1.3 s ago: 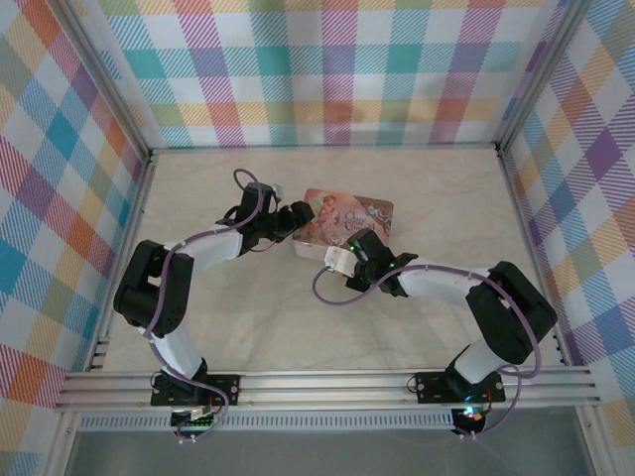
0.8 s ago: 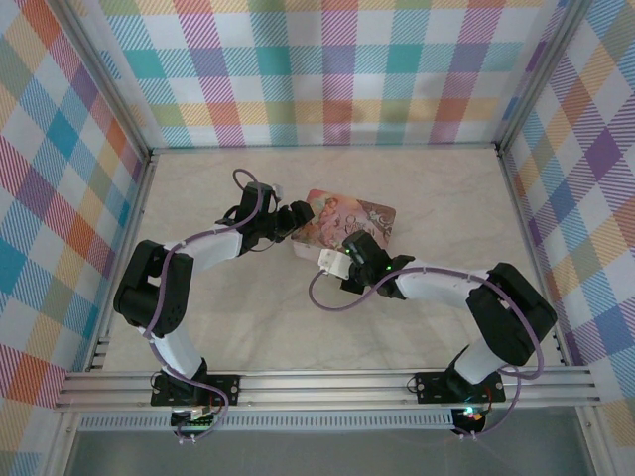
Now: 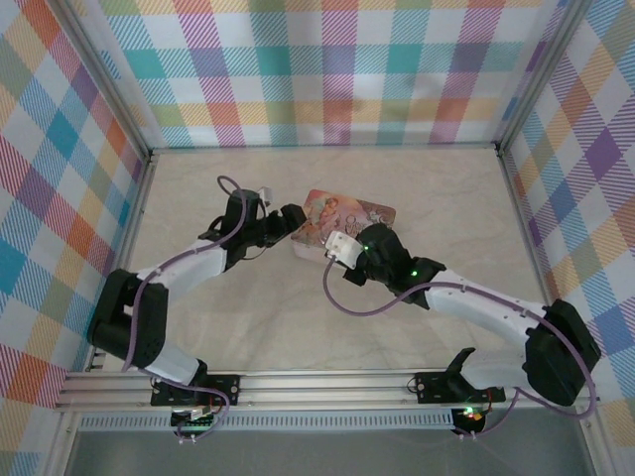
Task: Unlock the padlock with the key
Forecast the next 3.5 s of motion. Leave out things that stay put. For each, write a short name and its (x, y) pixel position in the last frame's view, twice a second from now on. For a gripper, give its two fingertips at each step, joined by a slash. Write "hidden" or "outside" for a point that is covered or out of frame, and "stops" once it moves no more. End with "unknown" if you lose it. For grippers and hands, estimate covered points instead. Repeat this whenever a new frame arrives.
robot's left gripper: (287, 229)/(304, 217) (278, 236)/(296, 226) (279, 240)/(298, 230) (277, 240)/(296, 230) (262, 243)/(288, 229) (204, 225)/(240, 214) (187, 245)/(221, 237) (194, 241)/(228, 235)
robot's right gripper: (338, 253)/(338, 253) (368, 243)/(368, 242) (431, 241)/(431, 240) (431, 257)/(432, 257) (416, 242)/(452, 238) (420, 230)/(457, 232) (427, 234)/(462, 237) (426, 227)/(459, 230)

